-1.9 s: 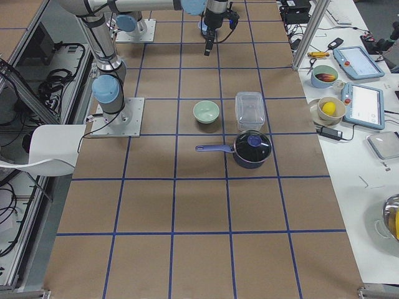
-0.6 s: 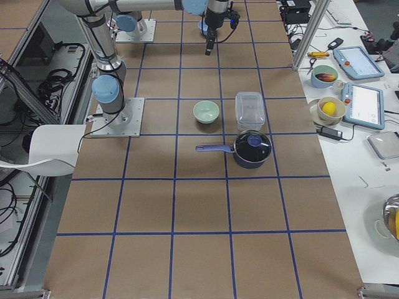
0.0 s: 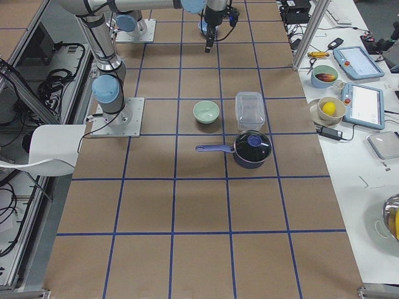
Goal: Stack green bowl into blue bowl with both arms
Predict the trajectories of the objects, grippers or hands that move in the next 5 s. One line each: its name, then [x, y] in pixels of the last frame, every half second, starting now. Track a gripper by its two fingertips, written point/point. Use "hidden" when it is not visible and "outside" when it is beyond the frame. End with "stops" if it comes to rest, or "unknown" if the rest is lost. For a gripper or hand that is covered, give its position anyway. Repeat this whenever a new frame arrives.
blue bowl: [208, 27] [208, 27] [208, 27] [208, 27] [208, 27] [208, 27] [208, 27] [208, 27] [213, 26] [220, 26] [221, 42]
robot's left gripper: outside outside outside outside/[210, 6] [207, 4]/[208, 11] [207, 11]/[209, 18] [206, 15]/[208, 22] [207, 21]/[207, 25] [209, 21]/[209, 22] [219, 19]/[219, 19] [220, 38]/[221, 38]

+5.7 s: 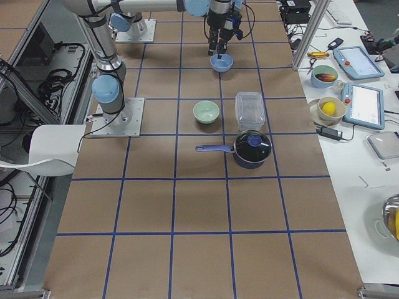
green bowl: [206, 111] [206, 111] [206, 111] [206, 111] [206, 111] [206, 111] [214, 102] [222, 93] [227, 84] [226, 72] [226, 61]
robot's left gripper: [219, 58]/[219, 58] [221, 49]/[222, 53] [224, 18]/[224, 27] outside outside outside outside outside outside outside outside
robot's right gripper: [211, 43]/[210, 55] [211, 44]/[210, 56] [215, 53]/[215, 64] [221, 69]/[221, 80] [215, 90]/[215, 100] [211, 102]/[211, 110] [210, 108]/[210, 110] [216, 101]/[216, 102] [230, 74]/[230, 75] [232, 58]/[232, 58] [229, 50]/[229, 51]

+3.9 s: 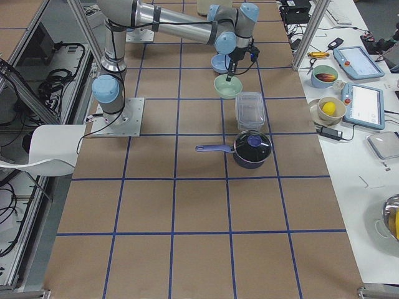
green bowl: [228, 87] [227, 75] [226, 64] [225, 55] [224, 58] stops
robot's left gripper: outside outside outside outside outside outside outside/[217, 4] [212, 3]/[213, 12] [206, 3]/[204, 12] outside/[201, 3] outside/[201, 1]
robot's right gripper: [228, 81]/[228, 81] [232, 61]/[232, 61] [230, 51]/[230, 52] [225, 51]/[225, 51] [223, 52]/[223, 53] [224, 47]/[223, 53] [225, 40]/[225, 47] [221, 38]/[222, 47] [212, 39]/[212, 50] [215, 39]/[215, 50] [210, 42]/[208, 53]

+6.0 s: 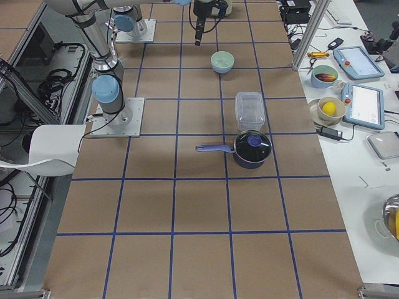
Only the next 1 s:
robot's right gripper: [200, 34]/[198, 45] [204, 36]/[201, 47] [207, 38]/[205, 49]

